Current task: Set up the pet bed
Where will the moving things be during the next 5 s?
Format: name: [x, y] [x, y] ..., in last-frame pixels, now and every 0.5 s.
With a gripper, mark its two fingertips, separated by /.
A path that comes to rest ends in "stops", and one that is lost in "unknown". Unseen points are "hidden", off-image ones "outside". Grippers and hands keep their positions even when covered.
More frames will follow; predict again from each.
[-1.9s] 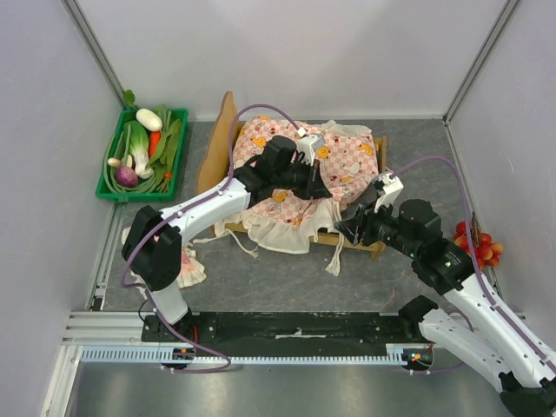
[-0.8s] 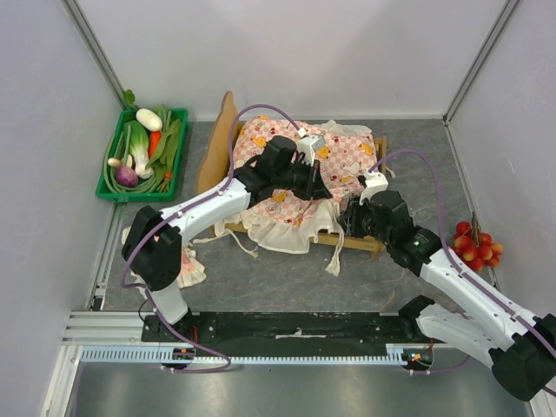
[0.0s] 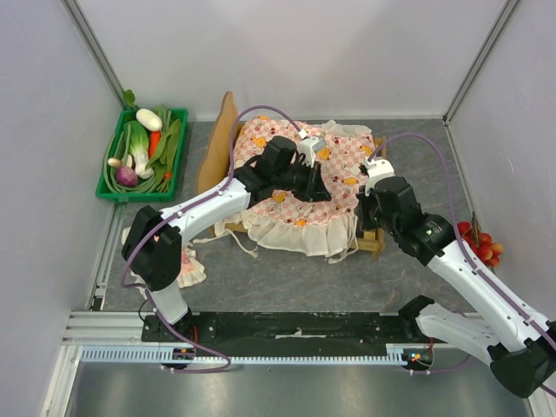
robot's left gripper: [330, 198]/[330, 198] [327, 203]/[340, 211] [330, 213]/[352, 228] [330, 216]/[334, 218] [326, 210]/[326, 210] [323, 208]/[323, 208] [321, 204]/[321, 204] stops
robot's right gripper: [356, 210]/[356, 210] [359, 202]/[359, 202] [358, 205]/[358, 205] [359, 208]/[359, 208] [365, 190]/[365, 190] [364, 186]/[368, 185] [362, 218]/[378, 217] [343, 230]/[355, 232] [342, 222]/[349, 224] [342, 221]/[345, 222] [351, 216]/[351, 216]

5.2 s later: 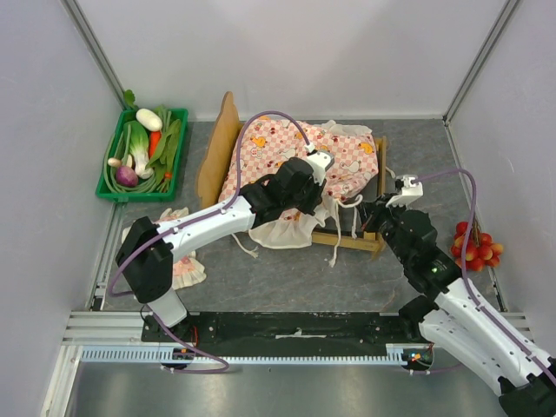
wooden pet bed frame: [293, 178] [293, 178] [293, 178] [293, 178] [294, 177] [287, 161] stops
pink checkered mattress with ties: [295, 178] [295, 178] [296, 179] [296, 180] [297, 180] [291, 165] stops
robot's left gripper: [321, 200]/[321, 200] [323, 203]/[323, 203] [325, 205]/[325, 205] [330, 213]/[330, 213] [325, 214]/[325, 214] [321, 199]/[321, 199] [317, 198]/[317, 198] [316, 199]/[316, 199] [317, 200]/[317, 200] [316, 199]/[316, 199] [320, 202]/[326, 204]
robot's right gripper: [356, 202]/[356, 202] [356, 214]/[356, 214] [355, 232]/[364, 232] [379, 220]/[399, 224] [382, 230]/[388, 231] [379, 202]/[379, 202] [371, 200]/[381, 200] [347, 242]/[355, 241] [340, 238]/[348, 237] [345, 238]/[345, 238] [357, 242]/[357, 242]

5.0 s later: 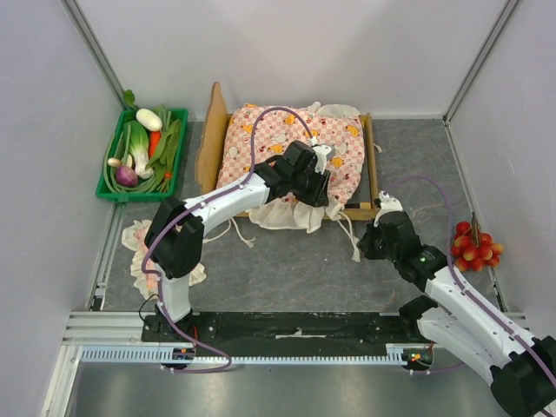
robot's left gripper: [321, 201]/[328, 204] [315, 184]/[332, 191] [326, 235]/[342, 242] [343, 252]/[358, 252] [355, 257]/[366, 252] [356, 260]/[361, 257] [360, 258]/[360, 258] [347, 266]/[347, 266] [350, 264]/[350, 264] stops
robot's right gripper: [358, 244]/[358, 244] [370, 244]/[370, 244] [376, 257]/[376, 257] [365, 270]/[365, 270] [361, 269]/[361, 269] [359, 267]/[359, 267] [358, 269]/[358, 269] [354, 240]/[360, 240] [341, 226]/[347, 225] [339, 216]/[344, 215] [342, 215]/[342, 215]

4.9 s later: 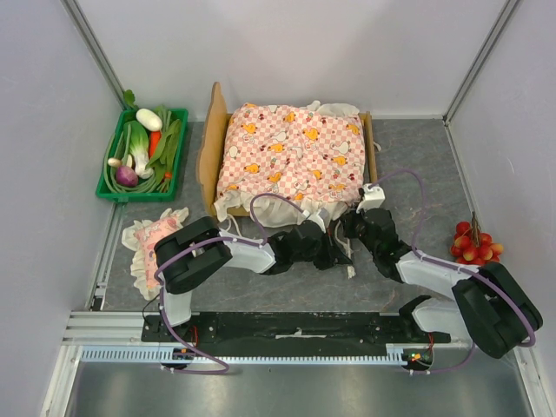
robot's left gripper: [352, 263]/[352, 263] [349, 258]/[349, 258] [347, 251]/[347, 251] [350, 232]/[350, 232] [346, 226]/[346, 226] [353, 215]/[353, 215] [355, 220]/[355, 220] stops
robot's right gripper: [341, 215]/[341, 215] [354, 215]/[354, 215] [359, 233]/[359, 233] [357, 237]/[357, 237] [354, 236]/[354, 236] [348, 238]/[348, 238] [349, 234]/[349, 234] [356, 230]/[362, 230] [361, 237]/[364, 237] [360, 228]/[363, 229] [354, 228]/[358, 228]

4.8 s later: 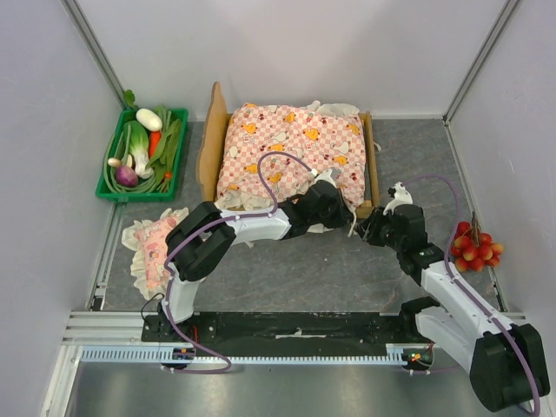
robot's left gripper: [355, 220]/[355, 220] [356, 219]/[356, 219] [353, 222]/[354, 222] [332, 228]/[344, 229] [330, 221]/[345, 222] [326, 212]/[343, 212] [325, 213]/[344, 210] [332, 209]/[346, 200] [337, 207]/[341, 205] [339, 207]/[339, 207] [334, 226]/[334, 226]
robot's right gripper: [355, 227]/[359, 228] [351, 227]/[355, 227] [355, 228]/[355, 228] [362, 234]/[362, 234] [364, 233]/[364, 233] [363, 224]/[363, 224] [356, 224]/[356, 224] [353, 224]/[353, 224] [352, 223]/[352, 223] [353, 222]/[353, 222] [370, 216]/[370, 216]

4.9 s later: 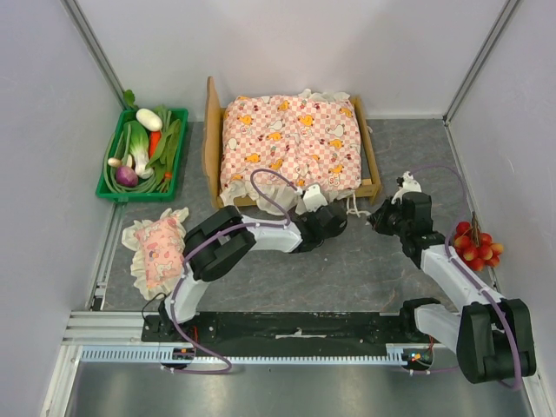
robot's left gripper: [336, 223]/[336, 223] [317, 232]/[317, 232] [313, 227]/[321, 228] [336, 217]/[355, 223] [340, 217]/[348, 219] [345, 225]/[345, 225] [325, 229]/[325, 229] [309, 231]/[309, 231] [306, 231]/[311, 233] [297, 211]/[316, 217] [249, 185]/[273, 186]
robot's right gripper: [368, 218]/[368, 218] [384, 203]/[384, 203] [391, 189]/[391, 189] [385, 195]/[385, 195] [384, 194]/[384, 194] [384, 193]/[384, 193] [386, 192]/[386, 192] [395, 178]/[395, 178] [393, 178]/[397, 180] [378, 157]/[388, 160] [350, 176]/[355, 177]

